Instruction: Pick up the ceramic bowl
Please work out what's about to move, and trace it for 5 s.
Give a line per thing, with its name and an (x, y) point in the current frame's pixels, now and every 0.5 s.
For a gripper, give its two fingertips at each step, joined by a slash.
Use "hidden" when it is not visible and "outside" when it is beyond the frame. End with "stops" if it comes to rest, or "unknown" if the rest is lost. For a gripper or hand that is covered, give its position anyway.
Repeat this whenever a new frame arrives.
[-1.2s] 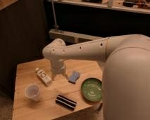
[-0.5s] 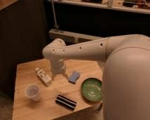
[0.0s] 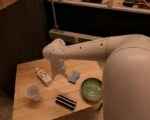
robot's right gripper: (53, 79)/(67, 77) (53, 79)/(67, 77) (65, 76)/(79, 77) (72, 76)/(86, 78) (73, 77)/(86, 79) (80, 77)/(94, 80) (88, 76)/(102, 81) (99, 79)/(113, 86) (107, 82)/(121, 91) (107, 83)/(121, 91) (109, 85)/(121, 94)

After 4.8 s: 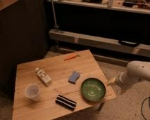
robot's right gripper: (107, 84)/(121, 92) (109, 86)/(121, 95) (106, 89)/(117, 97) (101, 91)/(112, 98) (98, 93)/(108, 99) (97, 93)/(107, 99) (98, 94)/(105, 98) (98, 94)/(105, 97) (98, 94)/(105, 98) (100, 95)/(102, 96) (103, 92)/(103, 92)

